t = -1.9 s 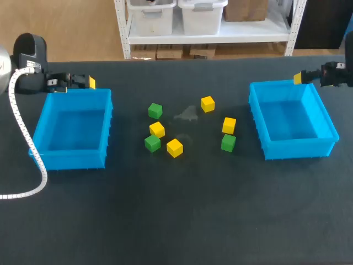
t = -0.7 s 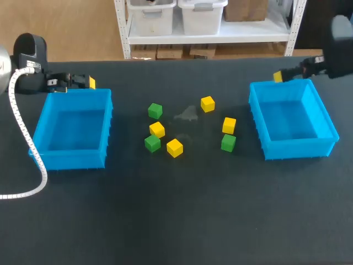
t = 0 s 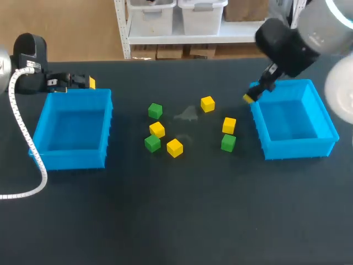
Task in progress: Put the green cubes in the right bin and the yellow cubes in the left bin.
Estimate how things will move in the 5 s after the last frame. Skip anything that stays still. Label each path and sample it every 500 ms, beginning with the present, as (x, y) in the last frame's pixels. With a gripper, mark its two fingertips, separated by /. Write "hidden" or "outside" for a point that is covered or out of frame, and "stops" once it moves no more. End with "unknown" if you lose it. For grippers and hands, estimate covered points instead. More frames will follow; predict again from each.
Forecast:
green cube: (228, 143) (228, 143) (228, 143) (228, 143) (228, 143) (228, 143) (228, 143) (230, 140) (252, 112) (274, 85) (284, 99)
robot's right gripper: (248, 99)/(265, 77) (242, 117)/(250, 91) (234, 141)/(241, 115) (231, 149)/(238, 124) (227, 154)/(234, 129) (229, 158)/(235, 133) (225, 155)/(233, 132) (227, 145)/(231, 137) (234, 119)/(238, 110) (268, 90)/(275, 82) (289, 101)/(298, 93)

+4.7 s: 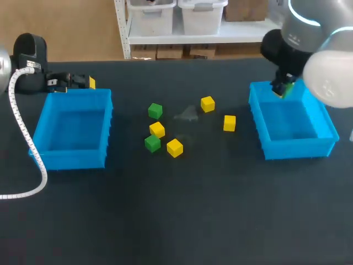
green cube: (286, 90) (284, 106) (282, 115) (282, 115) (282, 115) (282, 115) (282, 115) hidden hidden hidden hidden
green cube: (155, 111) (155, 111) (155, 111) (155, 111) (155, 111) (155, 111) (155, 111) (155, 111) (156, 112) (159, 108) (177, 85)
robot's right gripper: (280, 95)/(287, 88) (287, 102)/(302, 90) (265, 94)/(281, 69) (229, 93)/(238, 67) (196, 106)/(201, 80) (172, 114)/(177, 89) (158, 118)/(167, 94) (152, 117)/(162, 95) (154, 115)/(162, 102) (159, 111)/(163, 104) (173, 88)/(179, 80)

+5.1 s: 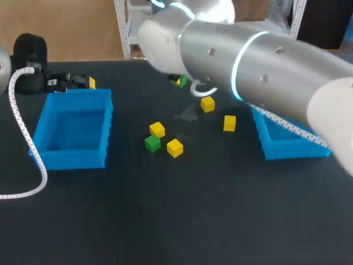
green cube: (180, 81) (208, 69) (237, 71) (266, 77) (286, 86) (271, 104) (259, 105) hidden hidden hidden hidden
robot's right gripper: (178, 83)/(183, 76) (205, 68)/(211, 61) (243, 69)/(251, 63) (278, 77)/(287, 72) (285, 85)/(294, 79) (271, 86)/(290, 72) (229, 93)/(247, 71) (203, 108)/(218, 85) (182, 113)/(199, 92) (159, 126)/(180, 107) (147, 138)/(170, 120)

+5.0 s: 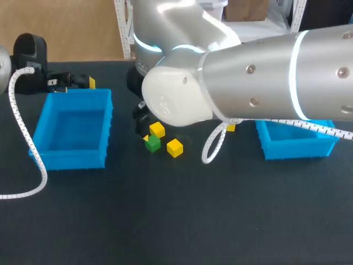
green cube: (153, 144) (153, 144) (153, 144) (153, 144) (154, 139) (171, 113) (215, 90) (257, 86) (283, 88) (288, 94) (279, 105)
robot's right gripper: (147, 138)/(170, 120) (144, 151)/(167, 132) (142, 155)/(166, 137) (145, 152)/(165, 138) (151, 144)/(160, 138) (166, 118)/(175, 113) (210, 95)/(220, 90) (252, 89)/(263, 86) (277, 91)/(288, 89) (283, 94)/(294, 92) (275, 97)/(305, 93)

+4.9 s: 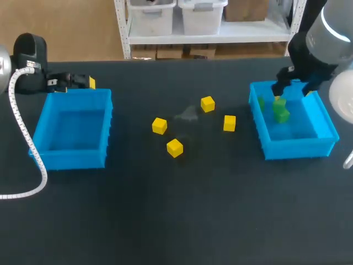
robot's left gripper: (65, 89)/(92, 86) (65, 89)/(92, 86) (65, 89)/(92, 86) (65, 89)/(92, 86) (71, 91)/(97, 91) (86, 90)/(112, 95) (119, 83)/(143, 93) (146, 88)/(168, 101) (160, 90)/(181, 106) (178, 92)/(197, 109) (188, 96)/(206, 113)

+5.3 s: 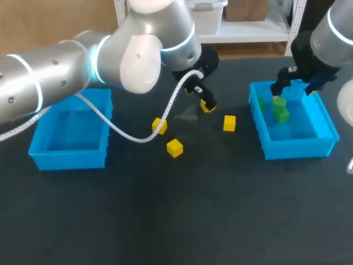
yellow cube: (207, 104) (207, 104) (207, 105) (201, 101) (188, 88) (148, 86) (108, 83) (76, 83) (72, 91) (71, 104) (77, 126)
robot's left gripper: (191, 93)/(209, 110) (198, 100)/(216, 117) (199, 100)/(213, 113) (199, 105)/(206, 111) (183, 90)/(190, 94) (143, 78)/(152, 81) (95, 74)/(105, 77) (68, 85)/(78, 88) (65, 94)/(75, 97) (61, 99)/(73, 103) (66, 81)/(95, 89)

